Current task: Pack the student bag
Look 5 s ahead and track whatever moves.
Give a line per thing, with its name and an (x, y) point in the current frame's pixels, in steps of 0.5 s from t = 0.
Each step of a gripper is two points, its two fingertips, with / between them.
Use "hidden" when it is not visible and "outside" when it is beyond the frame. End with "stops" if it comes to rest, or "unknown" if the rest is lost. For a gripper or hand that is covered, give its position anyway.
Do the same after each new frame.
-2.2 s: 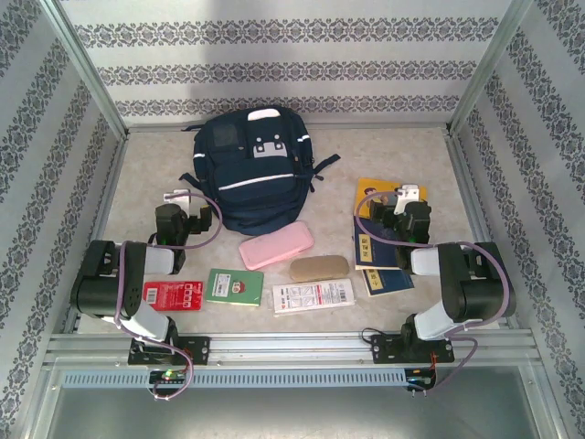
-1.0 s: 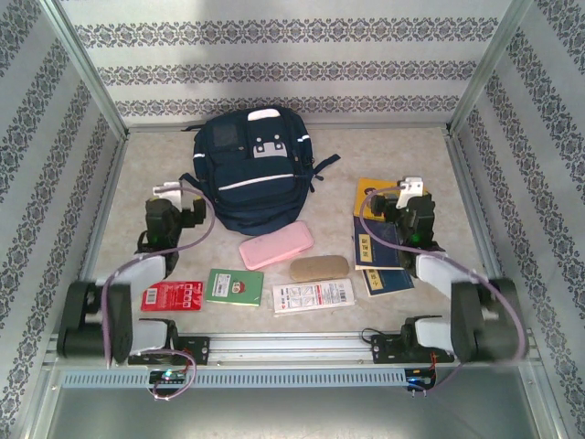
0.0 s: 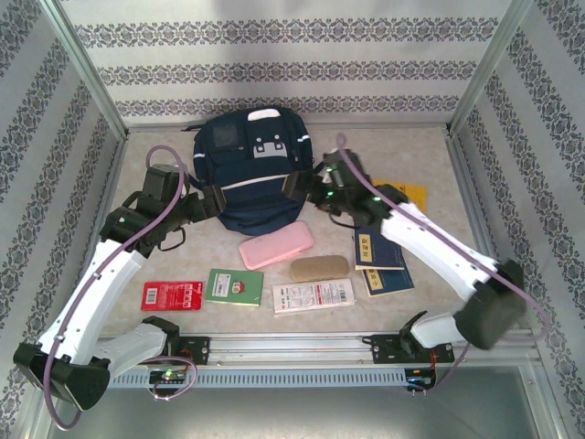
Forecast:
robot's left gripper: (183, 208)/(217, 198) (157, 221)/(192, 206) (151, 222)/(186, 206) (150, 222)/(185, 206) (151, 221)/(185, 206) (142, 221)/(176, 204) (147, 221)/(182, 206) (155, 220)/(190, 207) (151, 220)/(186, 206) stops
robot's right gripper: (290, 186)/(317, 197) (261, 191)/(280, 210) (248, 190)/(257, 204) (284, 196)/(285, 197) (273, 166)/(290, 169) (226, 194)/(248, 181) (238, 203)/(258, 191) (237, 178)/(260, 169) (226, 196)/(247, 182) (237, 193)/(238, 193) (246, 169)/(247, 169)

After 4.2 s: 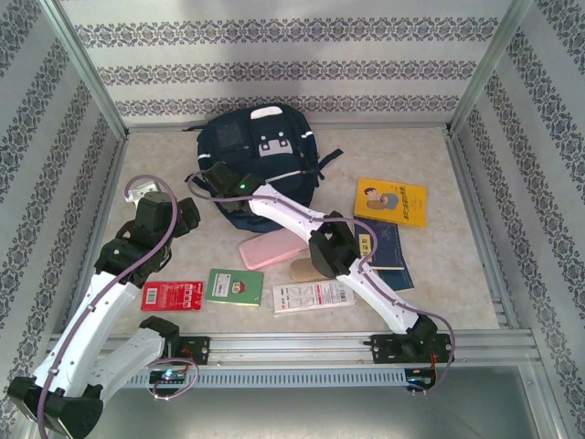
navy backpack: (258, 166) (258, 167) (259, 167) (241, 172) (241, 172) (241, 172) (241, 173) (241, 175) (246, 175) (250, 178) (251, 178)
robot's left gripper: (151, 220)/(186, 206) (151, 220)/(186, 206) (150, 220)/(186, 206) (156, 218)/(190, 205) (215, 181)/(249, 177) (268, 175)/(297, 181) (274, 187)/(278, 187) (273, 187)/(274, 187) (274, 178)/(274, 178) (276, 181)/(276, 181) (273, 177)/(273, 177)
robot's right gripper: (232, 197)/(245, 188) (239, 188)/(239, 187) (250, 163)/(251, 163) (203, 169)/(218, 171) (300, 122)/(319, 133) (338, 168)/(358, 180) (332, 170)/(348, 180) (312, 176)/(323, 180) (302, 199)/(312, 192) (297, 184)/(304, 180) (298, 187)/(303, 191)

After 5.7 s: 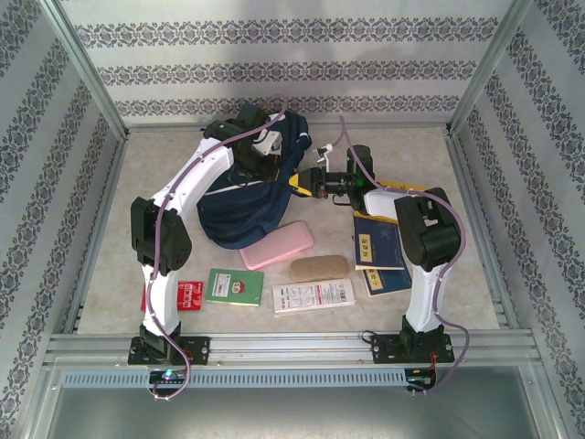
navy backpack: (251, 177) (251, 177) (255, 179) (259, 178) (262, 176) (266, 175) (274, 175) stops
robot's left gripper: (273, 177)/(273, 177) (273, 177)/(273, 178) (279, 175)/(279, 175) (282, 177)/(283, 177) (286, 171)/(287, 171) (286, 167)/(297, 165) (273, 181)/(289, 181) (277, 182)/(293, 184) (279, 178)/(293, 178) (290, 184)/(299, 181) (293, 184)/(294, 184)
robot's right gripper: (290, 181)/(292, 185) (292, 188)/(293, 188) (301, 190)/(302, 190) (307, 191)/(308, 190) (293, 212)/(294, 211) (291, 213)/(292, 213) (312, 205)/(312, 205) (313, 209)/(314, 209) (317, 206)/(318, 206) stops

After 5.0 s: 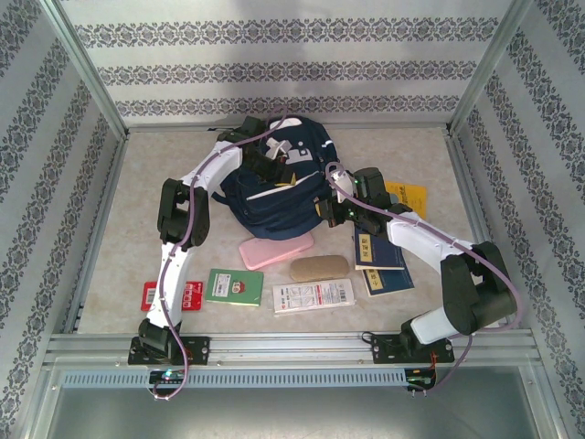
navy backpack: (277, 176) (278, 173) (280, 169) (276, 166) (260, 176) (253, 180) (252, 178) (250, 175) (250, 172) (255, 168) (259, 165)
robot's left gripper: (293, 184)/(294, 184) (293, 172)/(293, 172) (294, 160)/(295, 160) (287, 147)/(287, 147) (285, 147)/(285, 147) (291, 157)/(292, 156) (290, 172)/(295, 167) (291, 173)/(292, 172) (279, 144)/(279, 144) (278, 141)/(278, 140) (273, 136)/(273, 135)
robot's right gripper: (318, 206)/(319, 206) (311, 212)/(312, 211) (295, 212)/(295, 211) (305, 202)/(306, 201) (323, 188)/(324, 187) (319, 188)/(319, 188) (318, 188)/(319, 188) (317, 190)/(317, 190) (312, 188)/(313, 187) (290, 204)/(290, 203) (271, 207)/(272, 207)

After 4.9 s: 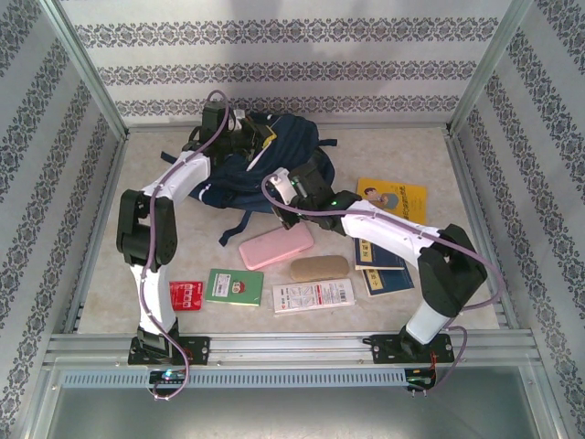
navy backpack: (259, 165) (258, 165) (257, 165) (255, 166) (248, 173) (242, 177) stops
tan glasses case: (319, 268) (319, 268) (319, 268) (319, 268) (319, 268) (319, 268) (319, 268) (319, 268) (319, 268) (319, 265) (314, 249)
robot's left gripper: (274, 136)/(274, 135) (273, 136)/(273, 135) (272, 135)/(272, 134) (272, 130)/(272, 130) (260, 129)/(261, 129) (256, 140)/(259, 138) (271, 170)/(288, 171) (307, 241)/(319, 261) (311, 255)/(320, 278) (317, 263)/(320, 273) (317, 233)/(324, 248)
robot's right gripper: (276, 207)/(277, 207) (255, 213)/(256, 212) (234, 217)/(237, 214) (215, 221)/(223, 213) (229, 230)/(242, 215) (287, 210)/(304, 202) (341, 213)/(362, 215) (377, 217)/(397, 225) (377, 221)/(397, 231) stops

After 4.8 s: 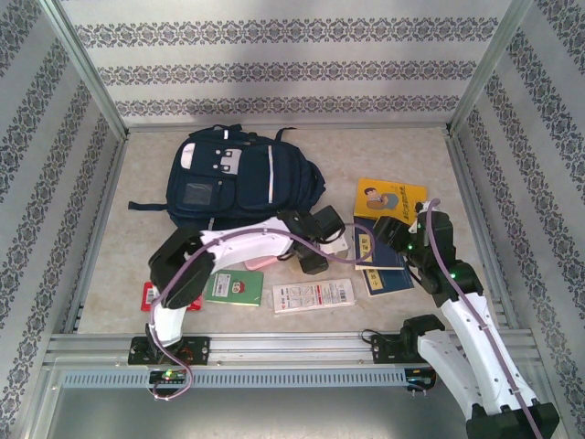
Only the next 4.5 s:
tan glasses case: (317, 255) (310, 240) (306, 243) (303, 244) (303, 244) (311, 233) (347, 227) (363, 224) (361, 227) (360, 229)
robot's left gripper: (313, 252)/(318, 265) (311, 232)/(317, 249) (304, 234)/(310, 252) (302, 232)/(309, 251) (303, 233)/(309, 252) (309, 220)/(319, 241) (261, 165)/(279, 165) (258, 165)/(273, 159) (269, 168)/(278, 163) (276, 170)/(282, 166)
robot's right gripper: (381, 223)/(401, 232) (347, 222)/(360, 234) (329, 230)/(336, 240) (322, 232)/(328, 239) (319, 235)/(324, 241) (336, 224)/(339, 227) (366, 220)/(371, 224) (367, 220)/(373, 224) (366, 223)/(372, 226) (364, 226)/(370, 229)

